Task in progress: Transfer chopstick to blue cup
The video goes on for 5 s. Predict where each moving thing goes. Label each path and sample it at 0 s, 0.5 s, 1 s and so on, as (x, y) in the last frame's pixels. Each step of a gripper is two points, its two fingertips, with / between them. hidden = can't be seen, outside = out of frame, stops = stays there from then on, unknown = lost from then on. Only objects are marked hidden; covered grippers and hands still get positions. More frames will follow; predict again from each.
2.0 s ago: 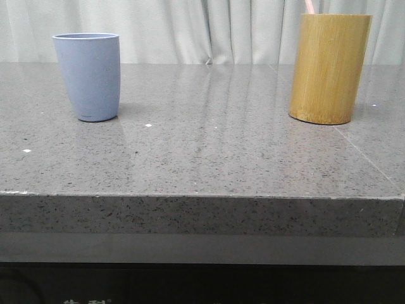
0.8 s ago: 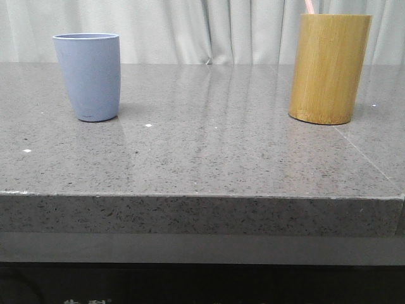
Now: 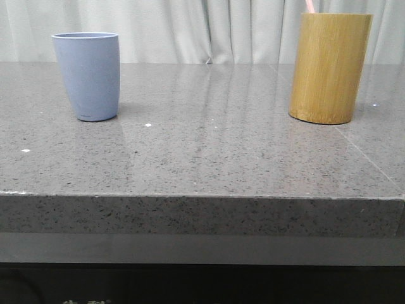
blue cup: (88, 77) (88, 77) (88, 77) (88, 77) (88, 77) (88, 77) (121, 61) (169, 49) (246, 67) (247, 72) (243, 74)
black gripper: outside outside outside outside outside (32, 57)/(93, 53) (77, 45)/(113, 40) (136, 36)/(149, 31) (215, 54)/(227, 51) (215, 58)/(234, 54) outside

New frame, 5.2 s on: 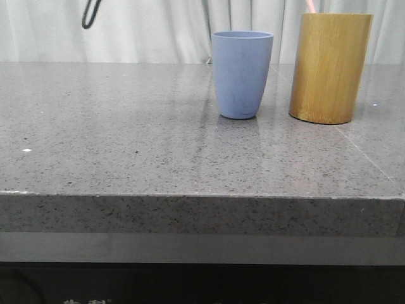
pink chopstick: (317, 35) (317, 35) (317, 35) (317, 35) (317, 35) (317, 35) hidden hidden hidden (238, 28) (233, 31)

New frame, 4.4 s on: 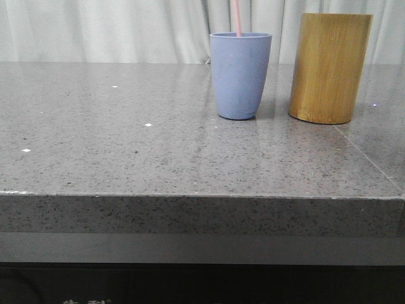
pink chopstick: (239, 28) (234, 31) (229, 33) (226, 35) stops

